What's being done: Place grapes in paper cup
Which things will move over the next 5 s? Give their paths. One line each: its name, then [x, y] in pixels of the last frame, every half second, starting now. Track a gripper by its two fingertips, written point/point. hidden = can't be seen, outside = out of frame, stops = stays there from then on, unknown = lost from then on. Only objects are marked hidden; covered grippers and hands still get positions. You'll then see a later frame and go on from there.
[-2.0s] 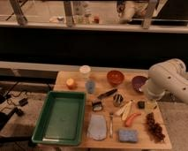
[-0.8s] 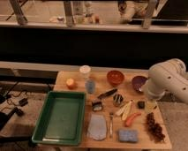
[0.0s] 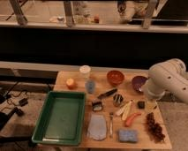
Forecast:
robot's right gripper: [145, 109]/[140, 88] [145, 109]/[140, 88] [145, 109]/[140, 88] [148, 111]/[143, 89] [150, 118]/[145, 95] [153, 125]/[148, 101] [157, 130]/[153, 106] [158, 131]/[155, 108] [158, 132]/[155, 108] [160, 138]/[157, 114] [155, 136]/[152, 112]

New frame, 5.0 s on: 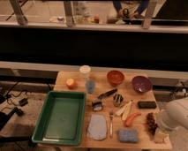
bunch of red grapes: [155, 127] [155, 127] [155, 127] [155, 127] [155, 127] [155, 128] [155, 129] [154, 130] [153, 132] [153, 131] [153, 128]
robot's right gripper: [155, 136]/[152, 112] [155, 136]/[153, 113] [161, 136]/[159, 114] [161, 138]/[158, 116] [157, 138]/[154, 116] [155, 137]/[152, 120] [155, 139]/[152, 123] [153, 133]/[153, 128] [153, 131]/[152, 127] [153, 130]/[152, 125] [159, 124]/[159, 120]

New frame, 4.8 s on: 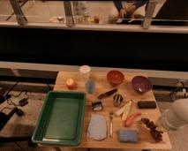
bunch of red grapes: [153, 129] [155, 126] [147, 123] [141, 119] [136, 116] [131, 114] [131, 113] [128, 109] [116, 96] [109, 89] [102, 83]
robot's right gripper: [156, 126]/[156, 122] [160, 122]/[160, 118] [154, 118]/[153, 113] [144, 112]/[143, 108] [138, 109]/[137, 104] [136, 108]/[135, 104] [136, 108]/[135, 104] [134, 106]/[132, 102] [121, 92]/[119, 88] [114, 83]/[113, 80] [103, 78]/[101, 75]

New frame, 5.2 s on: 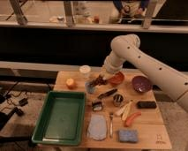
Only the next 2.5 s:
bunch of red grapes: [98, 82] [99, 82] [98, 81] [93, 76] [88, 73] [86, 72]
robot's right gripper: [102, 78]/[100, 75] [102, 78]/[100, 74] [100, 76]/[99, 73] [94, 72]/[92, 69] [89, 68]/[87, 65] [86, 66]/[84, 63]

